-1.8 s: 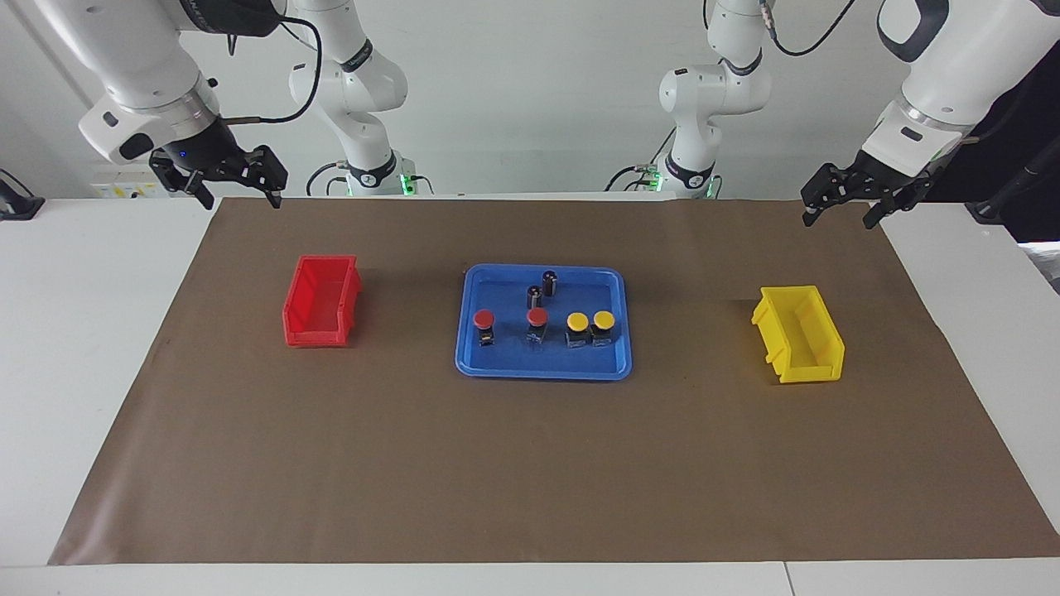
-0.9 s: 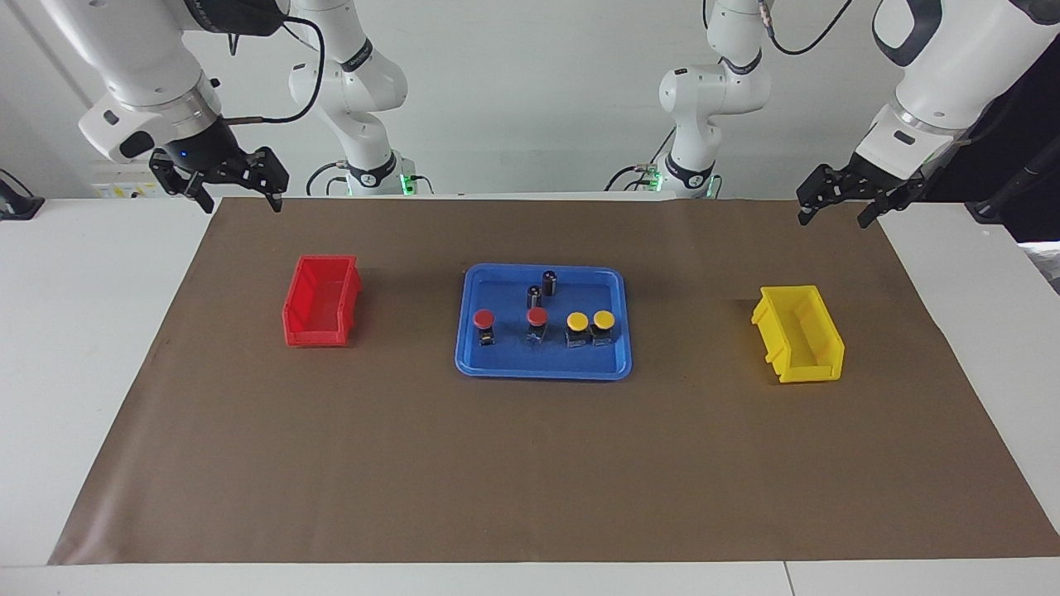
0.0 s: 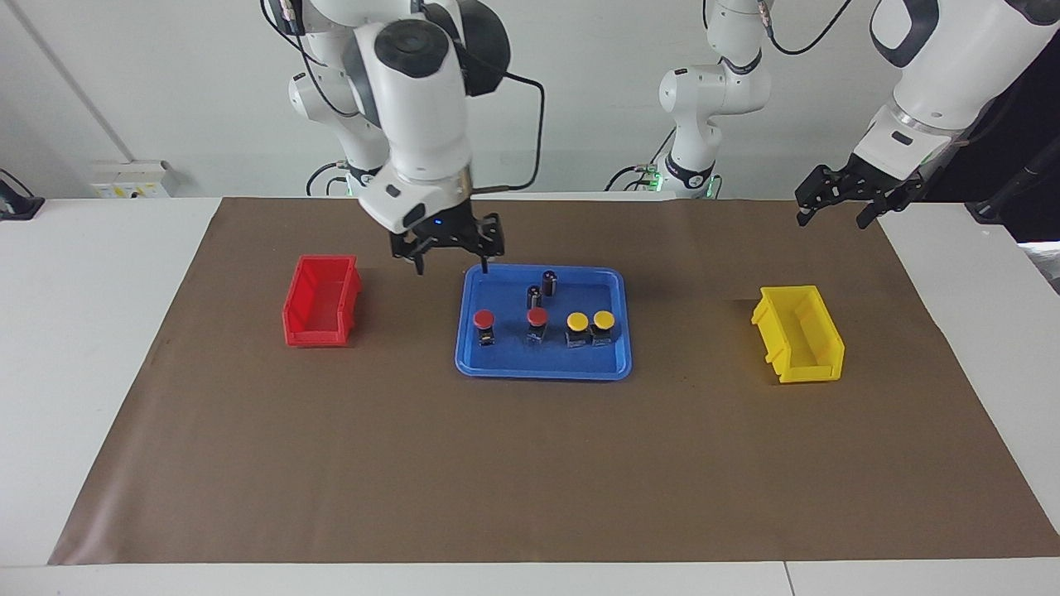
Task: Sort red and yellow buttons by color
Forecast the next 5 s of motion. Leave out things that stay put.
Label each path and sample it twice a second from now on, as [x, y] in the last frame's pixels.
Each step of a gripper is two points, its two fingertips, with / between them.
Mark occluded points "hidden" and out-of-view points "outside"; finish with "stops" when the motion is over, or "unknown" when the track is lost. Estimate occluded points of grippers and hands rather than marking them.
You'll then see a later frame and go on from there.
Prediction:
red push button: [484, 326] [484, 326] [484, 326] [484, 326] [483, 326] [479, 321] [370, 280] [351, 279] [332, 278] stops
robot's left gripper: [805, 221]/[860, 223] [804, 219]/[859, 222] [802, 218]/[858, 220] [799, 222]/[854, 223] [793, 226]/[848, 227] [755, 253]/[808, 251] [632, 293]/[677, 287] [596, 318]/[633, 311] stops
robot's right gripper: [422, 271]/[481, 270] [463, 308]/[511, 306] [459, 313]/[500, 310] [465, 329]/[501, 325] [470, 330]/[498, 327] [471, 326]/[492, 324] [360, 281]/[383, 278] [298, 265]/[320, 262] [308, 275]/[327, 272] [315, 285]/[334, 283] [313, 285]/[337, 282]

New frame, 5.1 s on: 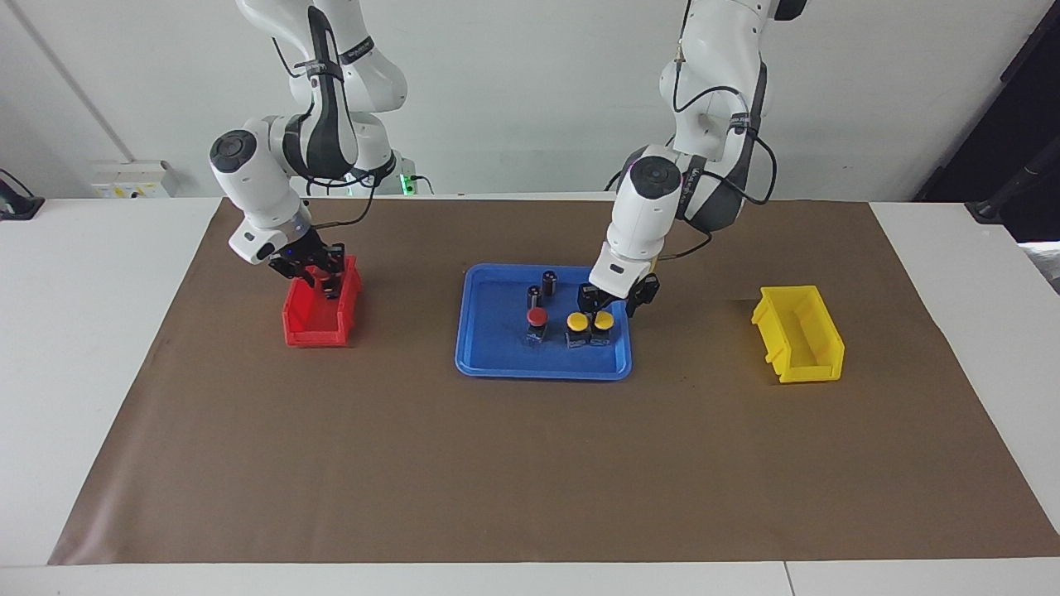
yellow push button: [603, 328] [603, 328] [604, 328] [606, 328] [660, 310] [750, 286] [821, 282] [816, 295] [804, 302] [793, 308] [790, 308]
robot's left gripper: [592, 321]/[626, 315] [592, 322]/[625, 316] [594, 323]/[622, 319] [598, 324]/[617, 321] [612, 305]/[631, 301] [750, 276]/[772, 274] [828, 269]/[849, 267] [811, 294]/[829, 288] [792, 301]/[809, 296] [789, 306]/[806, 302] [783, 307]/[820, 298]
robot's right gripper: [313, 285]/[337, 282] [296, 272]/[324, 267] [342, 276]/[389, 271] [364, 278]/[417, 274] [369, 277]/[422, 273] [423, 286]/[477, 283] [516, 320]/[564, 321] [515, 330]/[557, 334] [515, 327]/[554, 333] stops

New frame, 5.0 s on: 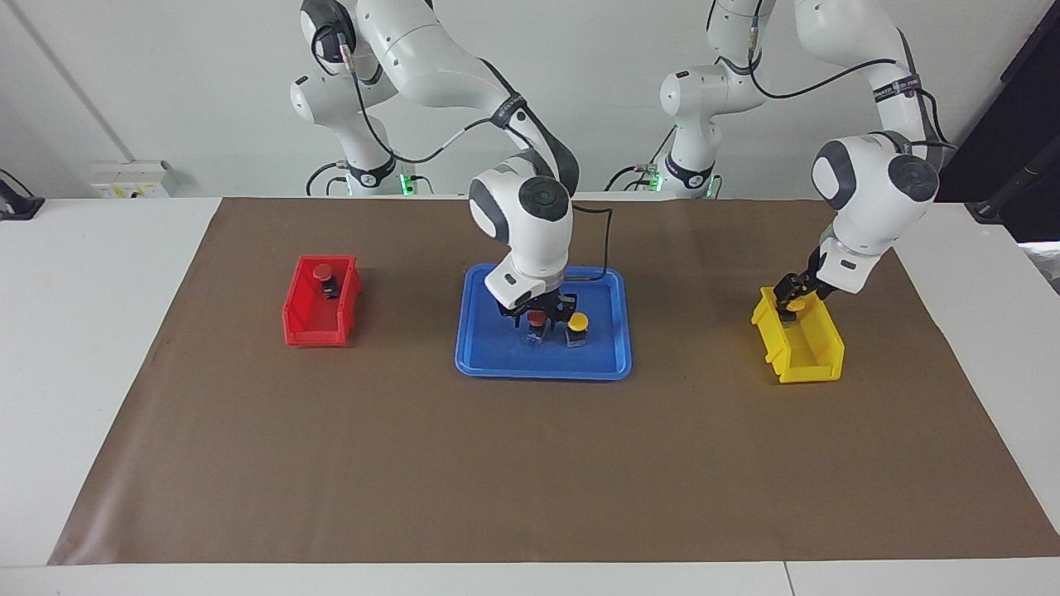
red push button: [537, 324] [537, 325] [484, 319] [328, 289] [314, 293] [319, 299] stops
yellow push button: [576, 329] [576, 329] [576, 329] [576, 329] [576, 329] [576, 329] [576, 329] [576, 329] [577, 329] [581, 329] [694, 314]
robot's left gripper: [783, 307]/[819, 298] [808, 296]/[854, 288] [839, 264]/[890, 256] [814, 238]/[866, 233] [623, 292]/[668, 283] [566, 311]/[608, 300] [558, 335]/[599, 322] [559, 331]/[593, 320] [565, 328]/[590, 320] [574, 327]/[592, 320] [666, 300]/[686, 293]
robot's right gripper: [518, 325]/[550, 329] [530, 325]/[549, 326] [474, 319]/[496, 319] [301, 282]/[324, 277] [309, 293]/[330, 287] [310, 300]/[329, 295] [311, 304]/[331, 299] [306, 305]/[335, 299] [296, 294]/[326, 287] [256, 251]/[295, 244] [189, 217]/[253, 211]

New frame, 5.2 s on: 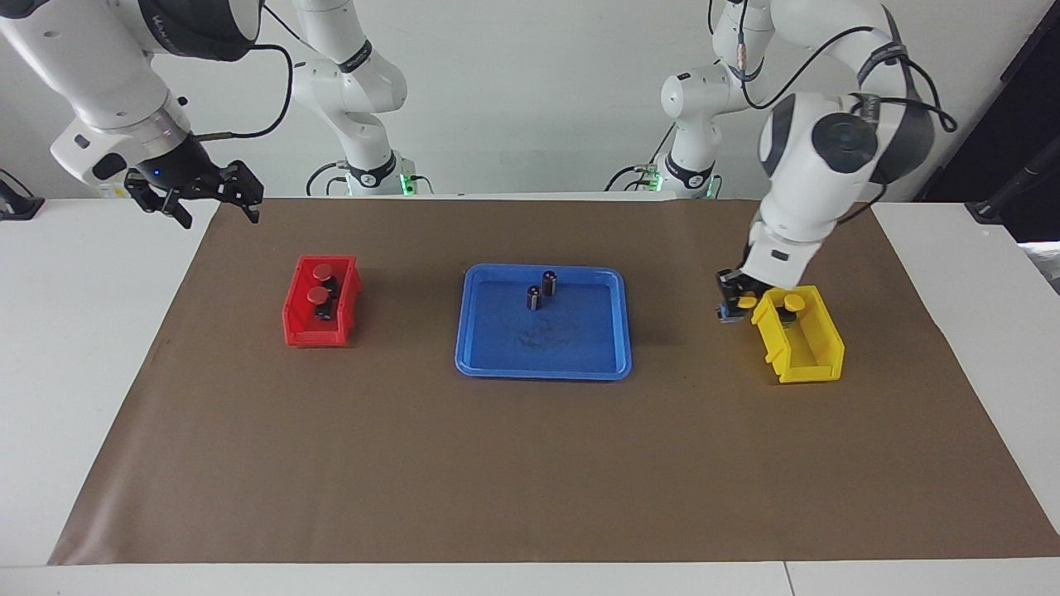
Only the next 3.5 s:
yellow push button: [737, 308] [831, 308] [818, 332] [813, 336] [809, 340] stops
robot's left gripper: [732, 303]/[753, 297] [840, 300]/[863, 296] [817, 324]/[839, 321] [806, 335]/[827, 333] [803, 339]/[824, 336] [805, 330]/[850, 324] [817, 302]/[869, 299] [818, 244]/[872, 243]

